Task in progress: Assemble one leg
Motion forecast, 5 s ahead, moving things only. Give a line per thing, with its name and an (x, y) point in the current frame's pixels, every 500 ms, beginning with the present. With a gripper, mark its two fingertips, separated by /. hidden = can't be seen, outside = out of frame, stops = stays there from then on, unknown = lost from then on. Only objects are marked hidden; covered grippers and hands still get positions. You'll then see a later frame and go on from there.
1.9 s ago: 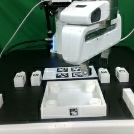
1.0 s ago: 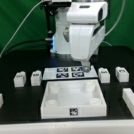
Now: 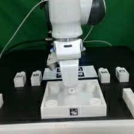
white square tabletop: (73, 98) (73, 98) (74, 99) (78, 102) (94, 107) (100, 108) stops
robot gripper: (72, 93)/(71, 78) (71, 87)/(71, 85) (71, 87)/(71, 85) (75, 89)/(75, 86) (90, 92)/(89, 90) (94, 93)/(93, 91) (94, 98)/(91, 85) (93, 95)/(90, 80) (92, 90)/(91, 75) (109, 75)/(124, 66) (113, 71)/(132, 66)

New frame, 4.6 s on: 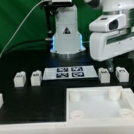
white table leg with tags: (122, 74) (122, 74) (122, 74) (122, 74) (122, 74) (122, 74) (122, 74) (123, 74) (123, 74) (121, 64) (117, 52)
robot gripper: (112, 71)/(131, 64) (113, 71)/(132, 66) (114, 71)/(133, 68) (111, 71)/(132, 69) (113, 71)/(133, 70) (113, 73)/(132, 72) (113, 75)/(131, 73) (117, 75)/(128, 74) (117, 75)/(128, 74) (115, 65)/(126, 63) (111, 51)/(124, 49)

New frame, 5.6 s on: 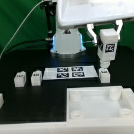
white table leg with tags: (108, 47) (104, 51) (111, 65) (127, 84) (130, 92) (127, 97) (127, 99) (126, 99) stops
robot gripper: (99, 43)/(116, 41) (95, 46)/(113, 44) (101, 61)/(119, 58) (118, 81)/(133, 77) (121, 87)/(133, 83) (118, 92)/(133, 89) (117, 94)/(133, 90) (114, 94)/(133, 89) (110, 95)/(133, 89) (112, 85)/(133, 77) (115, 87)/(133, 79)

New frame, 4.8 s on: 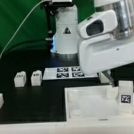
robot gripper: (115, 87)/(133, 79) (115, 88)/(133, 80) (111, 92)/(133, 84) (107, 96)/(133, 89) (115, 93)/(133, 91) (114, 93)/(130, 97) (118, 91)/(129, 99) (116, 88)/(132, 100) (111, 91)/(133, 96) (113, 98)/(133, 95) (118, 96)/(133, 98)

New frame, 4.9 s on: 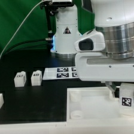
robot gripper: (118, 97)/(133, 97) (119, 93)/(129, 102) (117, 93)/(131, 99) (114, 93)/(133, 96) (115, 97)/(133, 93) (120, 95)/(133, 96) (121, 91)/(133, 99) (119, 91)/(133, 99) (115, 92)/(133, 98) (115, 93)/(133, 98) (116, 94)/(133, 99)

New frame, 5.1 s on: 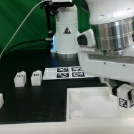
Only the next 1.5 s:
robot gripper: (116, 94)/(133, 99) (122, 92)/(126, 101) (121, 89)/(126, 104) (125, 74)/(133, 87)

